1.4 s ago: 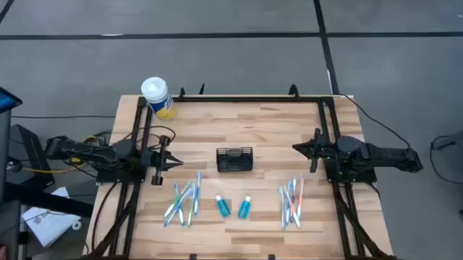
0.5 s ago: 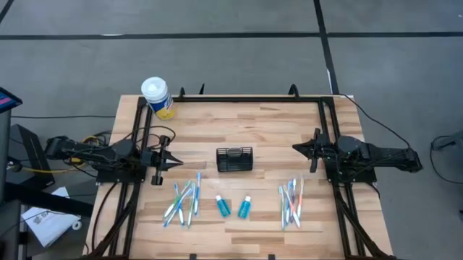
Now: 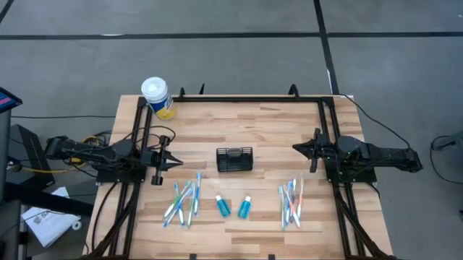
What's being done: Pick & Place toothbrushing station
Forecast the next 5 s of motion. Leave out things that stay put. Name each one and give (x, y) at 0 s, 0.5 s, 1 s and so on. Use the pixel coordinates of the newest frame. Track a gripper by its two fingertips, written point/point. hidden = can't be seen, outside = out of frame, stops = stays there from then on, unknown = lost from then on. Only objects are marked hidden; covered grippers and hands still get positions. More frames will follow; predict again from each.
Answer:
robot's left gripper: (183, 164)/(183, 164) (183, 164)/(183, 164) (183, 164)/(183, 164) (182, 162)/(182, 163) (184, 162)/(184, 163) (194, 149)/(194, 152) (198, 147)/(199, 152) (195, 155)/(195, 161) (189, 163)/(189, 169) (183, 173)/(184, 178) (183, 180)/(184, 185)
robot's right gripper: (293, 146)/(293, 146) (293, 146)/(293, 146) (293, 144)/(293, 144) (295, 139)/(295, 139) (296, 137)/(296, 137) (285, 133)/(285, 133) (255, 140)/(256, 136) (246, 150)/(247, 145) stops

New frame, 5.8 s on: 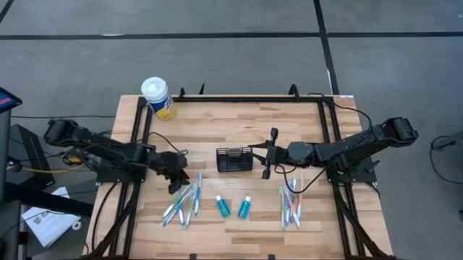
green and white toothbrush: (176, 200) (176, 200) (177, 196) (178, 192) (192, 167) (206, 146) (218, 142) (221, 146) (223, 149) (225, 154) (224, 162)
robot's left gripper: (189, 178)/(189, 183) (187, 181)/(188, 185) (189, 181)/(190, 186) (191, 179)/(191, 179) (202, 151)/(202, 151) (209, 134)/(209, 134) (220, 130)/(220, 130) (229, 137)/(229, 137) (231, 143)/(231, 144) (222, 135)/(223, 144) (211, 137)/(211, 146)

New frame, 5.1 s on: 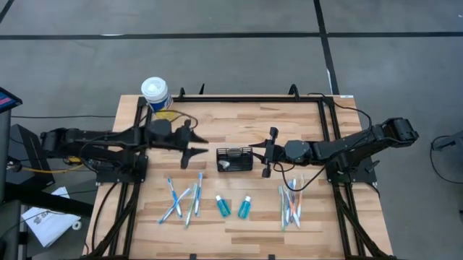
blue and white toothbrush: (198, 194) (198, 194) (198, 194) (198, 194) (198, 194) (199, 193) (202, 186) (207, 170) (210, 155) (212, 146) (213, 141)
robot's left gripper: (208, 145)/(208, 151) (196, 163)/(197, 169) (190, 169)/(193, 175) (196, 173)/(200, 179) (199, 172)/(202, 177) (201, 173)/(204, 177) (207, 172)/(207, 172) (210, 153)/(210, 153) (210, 143)/(210, 143) (210, 134)/(210, 134) (208, 128)/(208, 128)

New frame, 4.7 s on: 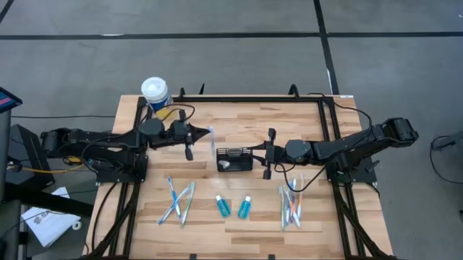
blue and white toothbrush: (213, 143) (215, 141) (220, 146) (221, 148) (221, 149) (220, 150) stops
robot's left gripper: (210, 130)/(210, 130) (211, 130)/(211, 130) (218, 137)/(218, 137) (219, 138)/(219, 139) (218, 139)/(218, 140) (218, 133)/(219, 145) (209, 135)/(208, 146) (208, 129)/(209, 139) (206, 120)/(208, 129) (210, 119)/(211, 124) (218, 135)/(218, 140)
robot's right gripper: (246, 154)/(247, 149) (246, 154)/(247, 149) (247, 154)/(247, 149) (247, 154)/(247, 149) (247, 154)/(247, 149) (247, 154)/(247, 149) (247, 154)/(247, 149) (245, 148)/(246, 143) (245, 147)/(246, 142) (245, 144)/(246, 139) (238, 142)/(239, 137)

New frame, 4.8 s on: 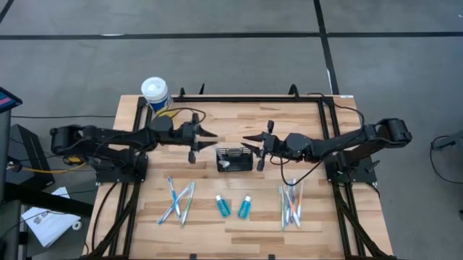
light blue toothbrush: (173, 206) (173, 206) (173, 206) (173, 206) (173, 206) (173, 206) (173, 206) (172, 206) (173, 203) (181, 186) (195, 157)
robot's left gripper: (218, 136)/(218, 142) (218, 131)/(218, 136) (220, 135)/(220, 140) (207, 133)/(208, 139) (195, 160)/(195, 166) (185, 179)/(186, 184) (183, 192)/(184, 196) (182, 190)/(183, 195) (183, 191)/(183, 192) (193, 183)/(193, 183) (198, 145)/(198, 146)
robot's right gripper: (241, 143)/(242, 138) (232, 144)/(234, 139) (232, 145)/(233, 141) (234, 150)/(236, 142) (250, 150)/(254, 141) (251, 154)/(256, 143) stops

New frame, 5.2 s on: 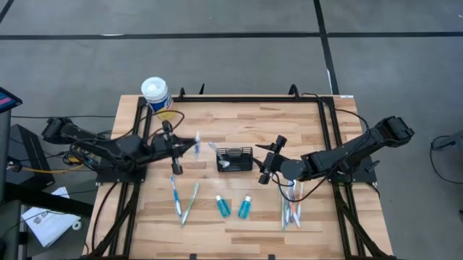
light blue toothbrush: (198, 147) (211, 145) (219, 150) (222, 153) (223, 155) (218, 156) stops
pale green toothbrush: (190, 204) (190, 204) (190, 204) (190, 204) (190, 204) (190, 204) (190, 204) (190, 204) (191, 205) (195, 203) (208, 186)
robot's left gripper: (197, 139)/(197, 139) (210, 139)/(210, 139) (220, 145)/(220, 145) (223, 150)/(223, 150) (223, 149)/(224, 154) (216, 146)/(217, 158) (199, 171)/(200, 180) (189, 184)/(192, 190) (192, 191)/(195, 197) (197, 194)/(198, 194) (209, 178)/(209, 178)

